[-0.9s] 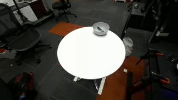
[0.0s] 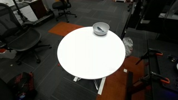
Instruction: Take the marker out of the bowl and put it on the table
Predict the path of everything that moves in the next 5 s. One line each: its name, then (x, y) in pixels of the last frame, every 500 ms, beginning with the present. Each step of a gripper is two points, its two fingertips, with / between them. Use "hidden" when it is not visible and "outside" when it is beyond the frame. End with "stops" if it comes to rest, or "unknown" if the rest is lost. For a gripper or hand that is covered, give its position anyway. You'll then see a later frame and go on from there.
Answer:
gripper: (134, 16)/(138, 28) outside/(118, 6) outside/(107, 2) outside/(105, 4) (111, 9)/(102, 13) (110, 17)/(102, 20) (108, 20)/(100, 24) (105, 22)/(98, 26) (103, 24)/(96, 27) (104, 25)/(97, 28) (104, 27)/(98, 30)

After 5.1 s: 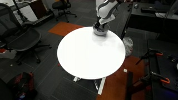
teal marker: (100, 29) (100, 29) (100, 28) (100, 24) (103, 22) (110, 26) (116, 31) (119, 38) (118, 43) (117, 47) (114, 49)
gripper: (103, 28)/(98, 30) (101, 29)/(100, 30) (101, 28)/(99, 29) (99, 21)/(97, 21) (100, 18)/(98, 18) (108, 20)/(106, 21) (114, 27)/(112, 27) (118, 33)/(116, 34) (116, 40)/(114, 40) (115, 44)/(113, 44) (115, 44)/(111, 45)

